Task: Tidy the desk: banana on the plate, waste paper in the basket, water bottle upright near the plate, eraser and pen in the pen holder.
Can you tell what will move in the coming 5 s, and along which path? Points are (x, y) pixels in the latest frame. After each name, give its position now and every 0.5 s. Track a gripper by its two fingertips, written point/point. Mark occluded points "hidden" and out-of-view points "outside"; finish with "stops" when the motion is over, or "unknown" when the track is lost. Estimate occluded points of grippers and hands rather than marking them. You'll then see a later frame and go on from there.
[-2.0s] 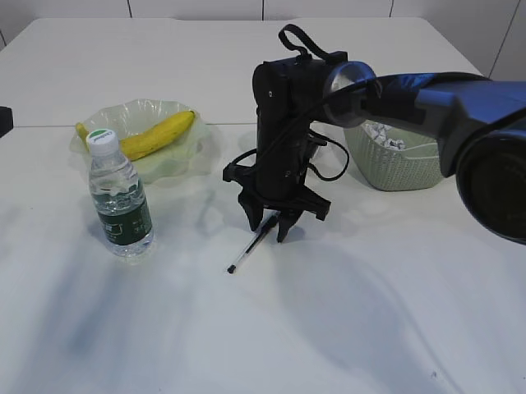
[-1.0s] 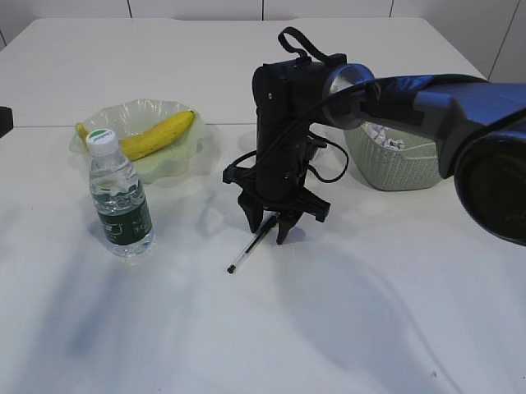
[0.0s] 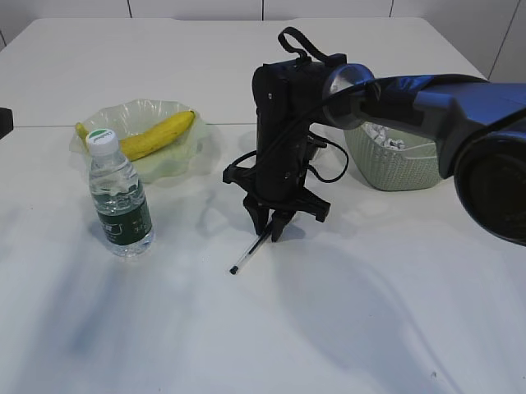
black and clear pen: (256, 243) (257, 244) (261, 245) (262, 244) (266, 238) (266, 224) (267, 207) (269, 183) (287, 158) (295, 151) (290, 124)
robot's right gripper: (264, 230)/(276, 235) (266, 229)/(277, 234) (271, 230)/(274, 232) (272, 229)/(275, 230) (276, 226)/(280, 227) (271, 209)/(274, 210) (277, 191)/(280, 192) (276, 169)/(280, 170) (292, 141)/(295, 142) (299, 136)/(302, 136) (293, 106)/(297, 106)

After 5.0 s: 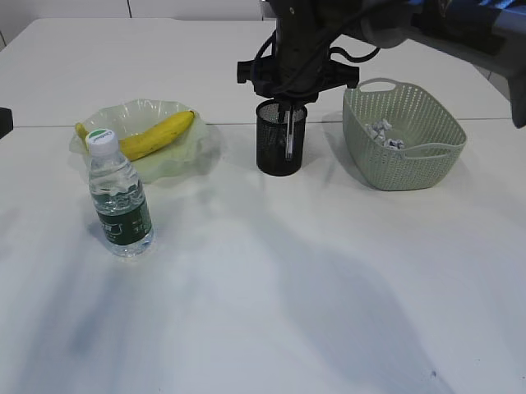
black and clear pen: (290, 124) (295, 84) (294, 51) (285, 28) (282, 30) (278, 32) (274, 34) (269, 35) (265, 38) (263, 47) (262, 60)
robot's right gripper: (293, 106)/(297, 106) (294, 68)/(297, 68) (300, 37)/(303, 37) (286, 8)/(289, 8) (283, 23)/(286, 23) (280, 31)/(283, 31) (278, 26)/(281, 26) (274, 38)/(277, 37) (270, 42)/(272, 42) (266, 47)/(268, 46) (267, 57)/(269, 56)

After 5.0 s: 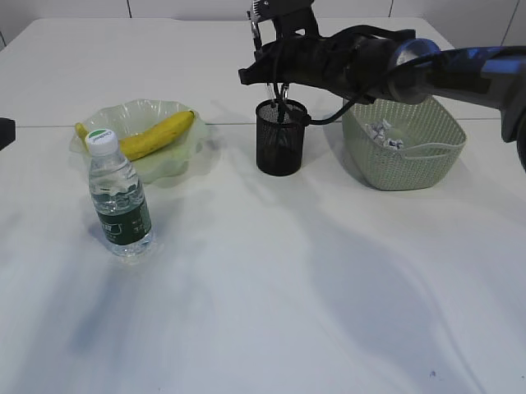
black and clear pen: (262, 59) (260, 72) (257, 73) (259, 72) (262, 72) (263, 73) (263, 73) (269, 88) (284, 124) stops
robot's left gripper: outside/(2, 128) outside/(2, 129) outside/(2, 136) outside/(2, 143) outside/(2, 138) outside/(2, 138) outside/(2, 138) outside/(2, 138) outside/(2, 134) outside/(0, 98) outside
robot's right gripper: (265, 57)/(267, 56) (264, 74)/(266, 73) (259, 74)/(261, 73) (260, 75)/(262, 74) (264, 75)/(266, 74) (267, 75)/(269, 74) (266, 76)/(270, 74) (263, 77)/(274, 71) (260, 76)/(276, 69) (263, 48)/(280, 38) (266, 23)/(282, 8)

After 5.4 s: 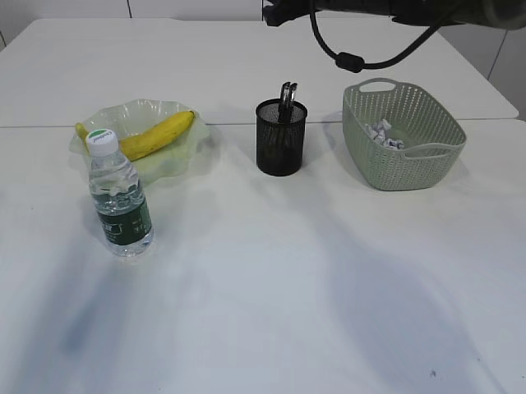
robot's right gripper: outside outside outside outside outside outside outside outside outside (297, 6)/outside (309, 62)/(327, 51)

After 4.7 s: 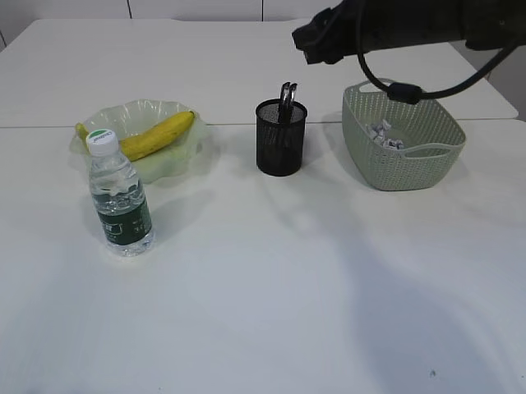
robot's right gripper: (301, 36)/(319, 25) (318, 66)/(334, 56) (324, 69)/(339, 60) (348, 60)/(366, 50) (360, 86)/(378, 75) (376, 95)/(394, 83) (387, 100)/(406, 87) (386, 109)/(405, 96) (406, 125)/(426, 112) (434, 142)/(455, 127) (464, 147)/(487, 130)

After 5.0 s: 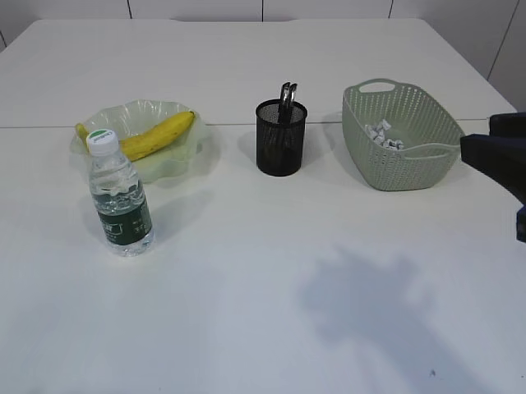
robot's right gripper: (464, 147)/(487, 130) (464, 173)/(486, 156) (463, 181)/(485, 164) (464, 179)/(486, 163) (488, 194)/(512, 177) (504, 212)/outside (518, 206)/outside (512, 215)/outside (513, 195)/outside (514, 210)/outside (513, 212)/outside

